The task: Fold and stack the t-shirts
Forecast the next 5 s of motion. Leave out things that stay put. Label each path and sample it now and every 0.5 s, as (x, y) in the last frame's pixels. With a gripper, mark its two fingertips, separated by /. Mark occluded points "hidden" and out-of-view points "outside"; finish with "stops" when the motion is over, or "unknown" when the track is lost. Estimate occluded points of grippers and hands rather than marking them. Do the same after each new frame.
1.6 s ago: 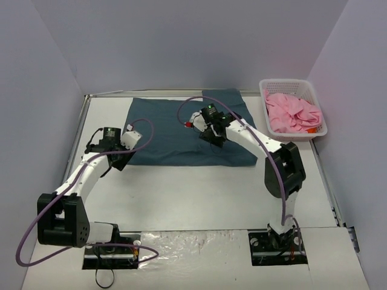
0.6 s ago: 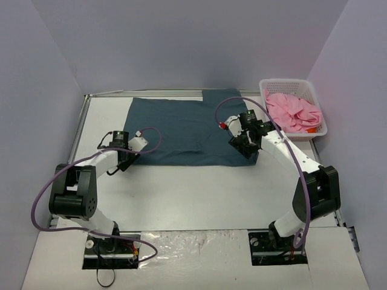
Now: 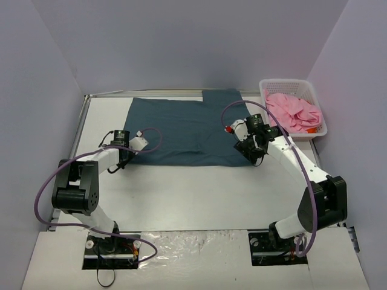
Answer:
dark teal t-shirt: (190, 131) (190, 131) (190, 131) (190, 131) (190, 133) (191, 138) (193, 146) (194, 154) (196, 160) (196, 165) (194, 170)
robot's left gripper: (119, 163)/(119, 163) (119, 163)/(119, 163) (120, 163)/(120, 163) (120, 163)/(120, 163) (119, 162)/(119, 162) (113, 165)/(113, 165) (109, 175)/(109, 175) (110, 184)/(110, 184) (109, 189)/(109, 189) (110, 194)/(110, 195) (110, 191)/(112, 196)
robot's right gripper: (252, 160)/(259, 152) (254, 173)/(260, 166) (252, 170)/(258, 164) (253, 167)/(253, 167) (254, 169)/(254, 169) (259, 170)/(259, 170) (265, 177)/(265, 177) (269, 184)/(269, 184) (271, 188)/(271, 188) (271, 190)/(272, 190) (269, 193)/(275, 184)

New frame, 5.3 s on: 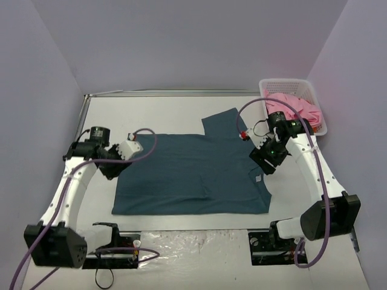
robot's left gripper: (113, 171)/(117, 176) (123, 136)/(127, 138) (125, 137)/(129, 137) (127, 135)/(131, 135) (132, 135)/(133, 136) (134, 137)/(134, 137) (129, 130)/(129, 130) (129, 132)/(129, 132) stops
robot's right gripper: (266, 174)/(272, 165) (243, 148)/(248, 143) (238, 148)/(243, 144) (238, 150)/(242, 146) (238, 151)/(242, 147) (239, 151)/(242, 148) (239, 132)/(244, 128) (237, 121)/(243, 117) (235, 113)/(242, 112) (232, 110)/(241, 109) (231, 113)/(239, 112)

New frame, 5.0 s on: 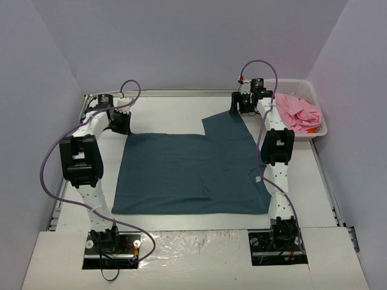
dark teal t-shirt: (194, 169) (194, 169) (194, 169) (194, 169) (194, 169) (194, 169) (193, 171) (192, 173) (192, 178) (192, 181) (191, 183)
robot's left gripper: (130, 134)/(130, 134) (130, 134)/(130, 134) (130, 134)/(130, 134) (130, 135)/(130, 135) (131, 133)/(131, 133) (132, 133)/(132, 133) (131, 137)/(131, 137) (127, 139)/(127, 139) (121, 148)/(121, 148) (121, 150)/(121, 150) (120, 152)/(120, 152)
robot's right gripper: (231, 113)/(239, 112) (231, 112)/(236, 111) (233, 110)/(234, 110) (234, 110)/(234, 110) (236, 112)/(236, 112) (241, 101)/(241, 101) (251, 110)/(251, 110) (256, 115)/(256, 115) (258, 131)/(258, 131) (260, 137)/(260, 137) (262, 145)/(262, 145)

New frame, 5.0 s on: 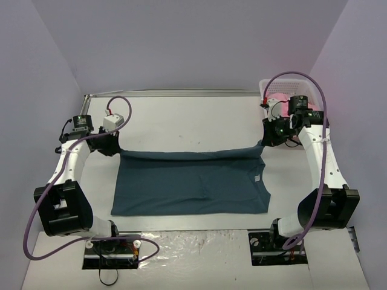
robot's left gripper: (120, 151)/(120, 151) (119, 155)/(119, 155) (120, 161)/(120, 161) (120, 168)/(120, 168) (119, 168)/(121, 169) (119, 168)/(121, 169) (119, 168)/(121, 169) (119, 166)/(122, 167) stops
robot's right gripper: (262, 144)/(262, 144) (264, 149)/(264, 149) (264, 155)/(264, 155) (263, 159)/(263, 159) (261, 166)/(261, 166) (257, 174)/(257, 173) (252, 180)/(255, 176) (235, 170)/(238, 167) (229, 170)/(231, 168) (229, 172)/(229, 172) (227, 171)/(227, 171)

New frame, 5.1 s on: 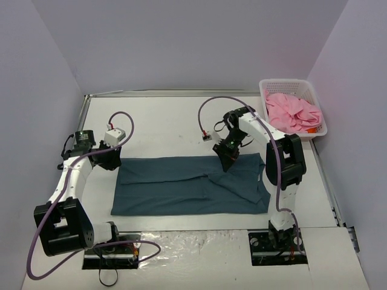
dark teal t-shirt: (191, 185) (190, 185) (189, 186) (188, 186) (188, 186) (190, 186) (190, 186) (190, 183) (181, 167) (175, 158) (175, 157)
robot's left gripper: (118, 164)/(120, 165) (118, 164)/(119, 164) (118, 164)/(119, 165) (118, 165)/(120, 166) (118, 166)/(120, 167) (117, 163)/(119, 164) (117, 163)/(119, 164) (117, 163)/(119, 164) (112, 152)/(114, 152) (118, 152)/(120, 153) (141, 168)/(141, 168)
robot's right gripper: (224, 172)/(224, 172) (218, 185)/(218, 185) (214, 196)/(214, 196) (211, 202)/(212, 200) (213, 195)/(214, 192) (241, 193)/(241, 193) (249, 192)/(249, 192) (247, 184)/(247, 184) (225, 136)/(225, 136) (207, 114)/(207, 114) (207, 113)/(207, 113)

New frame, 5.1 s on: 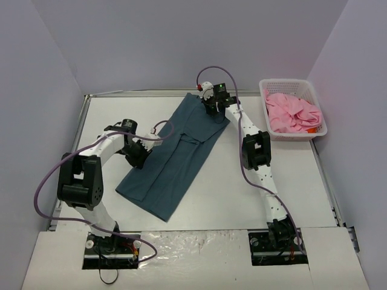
dark teal t-shirt: (175, 157) (178, 158) (186, 161) (199, 164) (206, 165) (207, 165) (207, 165) (207, 165) (207, 165) (206, 164) (204, 158)
robot's left gripper: (142, 169)/(142, 169) (148, 179)/(148, 179) (162, 188)/(162, 188) (184, 194)/(184, 194) (194, 196)/(194, 196) (196, 195)/(196, 195) (193, 193)/(193, 193) (162, 159)/(163, 160) (153, 155)/(154, 157) (154, 156)/(155, 157) (147, 153)/(149, 154)
robot's right gripper: (207, 112)/(207, 112) (208, 112)/(208, 112) (209, 112)/(209, 112) (209, 112)/(210, 112) (209, 113)/(210, 112) (207, 100)/(214, 95) (228, 110)/(236, 106) (228, 141)/(228, 141) (222, 159)/(222, 159) (220, 161)/(220, 161) (213, 151)/(213, 151)

